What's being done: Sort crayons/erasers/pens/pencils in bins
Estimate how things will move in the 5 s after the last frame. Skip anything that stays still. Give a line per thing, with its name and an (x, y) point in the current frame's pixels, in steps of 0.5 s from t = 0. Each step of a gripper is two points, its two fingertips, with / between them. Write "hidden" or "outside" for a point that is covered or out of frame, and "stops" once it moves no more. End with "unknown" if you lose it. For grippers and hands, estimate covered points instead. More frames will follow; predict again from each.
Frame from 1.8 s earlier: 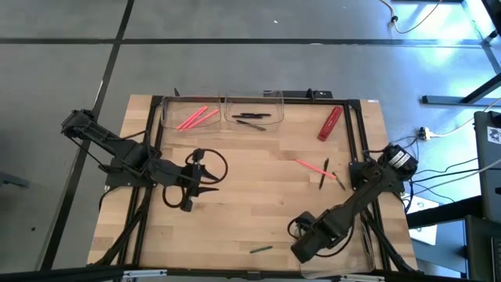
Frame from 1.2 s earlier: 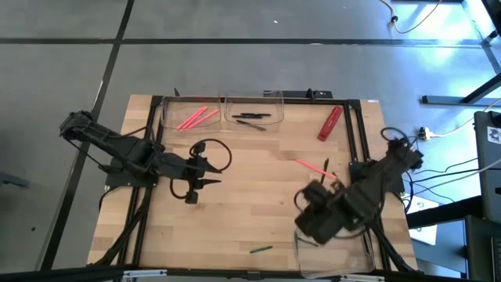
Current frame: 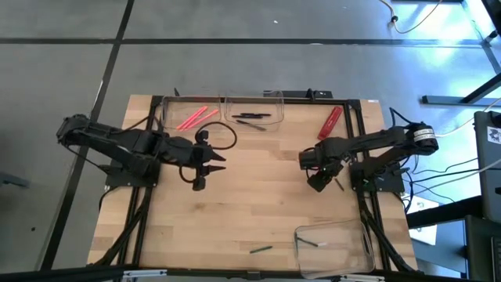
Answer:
pink pencil: hidden hidden hidden (314, 165) (311, 157) (290, 150) (268, 143) (267, 145) stops
robot's left gripper: (225, 162)/(225, 168) (226, 157)/(226, 164) (226, 157)/(226, 163) (226, 157)/(226, 163) (224, 157)/(224, 164) (229, 151)/(229, 158) (240, 138)/(239, 145) (256, 139)/(254, 145) (257, 138)/(254, 144) (254, 141)/(254, 143) (254, 142)/(254, 143)
robot's right gripper: (327, 180)/(332, 175) (329, 179)/(334, 174) (330, 182)/(333, 179) (329, 180)/(330, 179) (321, 169)/(322, 167) (296, 155)/(297, 153) (289, 158)/(290, 156) (289, 159)/(290, 157) stops

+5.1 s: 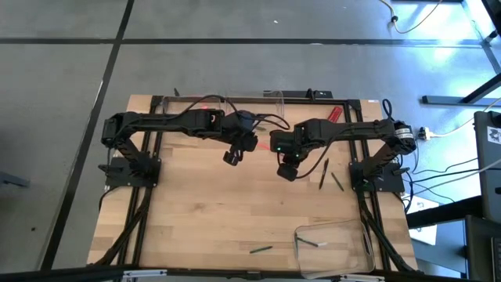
pink pencil: (265, 146) (249, 137) (219, 114) (197, 113) (197, 120) stops
robot's left gripper: (254, 142)/(254, 142) (240, 136)/(240, 136) (211, 117)/(211, 118) (180, 118)/(180, 118) (186, 119)/(187, 119) (181, 125)/(182, 125) (184, 121)/(186, 125) (187, 112)/(191, 116) (210, 142)/(212, 147) (218, 180)/(219, 186) (226, 185)/(227, 191)
robot's right gripper: (288, 163)/(289, 160) (293, 167)/(296, 160) (296, 163)/(299, 155) (294, 156)/(296, 149) (289, 153)/(291, 146) (288, 153)/(290, 145) (288, 153)/(290, 145) (291, 151)/(293, 143) (307, 151)/(310, 143) (314, 167)/(320, 162) (321, 174)/(328, 171)

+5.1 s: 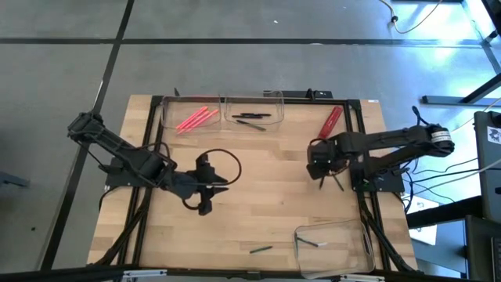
black pen: (323, 174) (323, 174) (325, 174) (326, 174) (324, 172) (308, 157) (285, 127) (260, 104) (245, 118) (244, 122) (244, 123)
robot's left gripper: (227, 183)/(228, 189) (230, 176)/(231, 182) (230, 174)/(231, 180) (230, 173)/(231, 179) (230, 173)/(231, 179) (230, 173)/(231, 179) (231, 168)/(232, 174) (231, 153)/(233, 159) stops
robot's right gripper: (323, 172)/(330, 169) (322, 164)/(329, 163) (322, 166)/(329, 166) (326, 167)/(329, 167) (325, 166)/(327, 166) (304, 149)/(306, 149) (280, 118)/(282, 116) (254, 98)/(255, 96) (245, 105)/(246, 103) (245, 106)/(246, 103) (245, 97)/(248, 91)

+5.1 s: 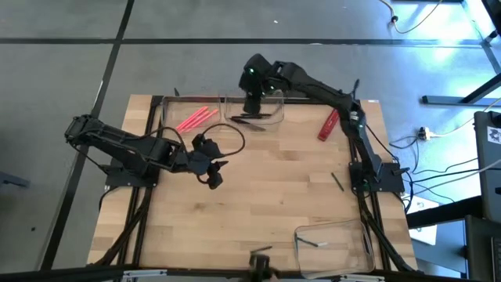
dark green crayon: (338, 181) (338, 181) (338, 181) (338, 181) (338, 181) (338, 181) (337, 181) (332, 180) (327, 179) (322, 181) (317, 198)
robot's left gripper: (226, 156)/(228, 162) (220, 178)/(222, 184) (228, 197)/(229, 203) (236, 201)/(237, 207) (239, 197)/(239, 203) stops
robot's right gripper: (245, 99)/(247, 92) (265, 143)/(264, 135) (305, 170)/(306, 163) (330, 171)/(336, 167) (332, 175)/(338, 172) (330, 175)/(336, 173) (331, 179)/(337, 177) (333, 180)/(334, 179) (330, 179)/(331, 178) (317, 174)/(318, 173) (315, 195)/(315, 194)

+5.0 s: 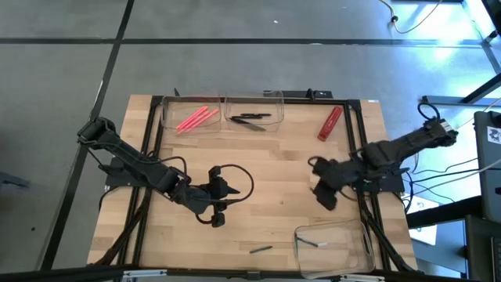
dark green crayon: (315, 195) (334, 234) hidden hidden hidden hidden (326, 230) stops
robot's left gripper: (239, 194)/(240, 200) (239, 196)/(240, 203) (237, 207)/(236, 213) (238, 207)/(236, 214) (238, 207)/(237, 213) (236, 202)/(235, 209) (227, 195)/(227, 202) (226, 196)/(225, 203) (226, 195)/(226, 201) (224, 198)/(223, 205) (223, 199)/(223, 206)
robot's right gripper: (314, 192)/(314, 191) (329, 240)/(329, 238) (322, 243)/(322, 241) (323, 243)/(323, 240) (321, 247)/(321, 240) (290, 232)/(289, 223) (272, 230)/(270, 223) (272, 239)/(269, 233) (265, 245)/(262, 238) (258, 252)/(256, 245) (261, 251)/(259, 245)

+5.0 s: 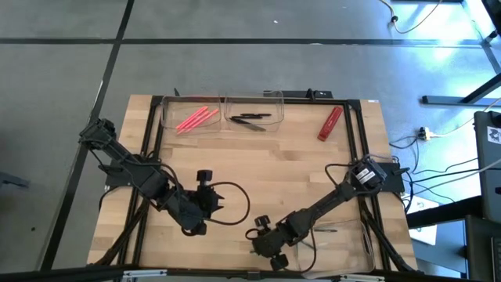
robot's left gripper: (223, 199)/(223, 206) (223, 199)/(222, 206) (223, 199)/(222, 206) (223, 199)/(222, 206) (223, 199)/(222, 206) (222, 200)/(222, 207) (217, 209)/(216, 216) (215, 213)/(213, 220) (216, 214)/(214, 221) (218, 213)/(216, 220) (220, 209)/(219, 216)
robot's right gripper: (261, 250)/(259, 244) (263, 244)/(261, 238) (266, 244)/(265, 240) (267, 243)/(266, 241) (266, 242)/(266, 240) (264, 236)/(263, 235) (265, 230)/(264, 228) (291, 237)/(291, 235) (316, 248)/(316, 246) (327, 252)/(327, 250) (331, 249)/(331, 247)

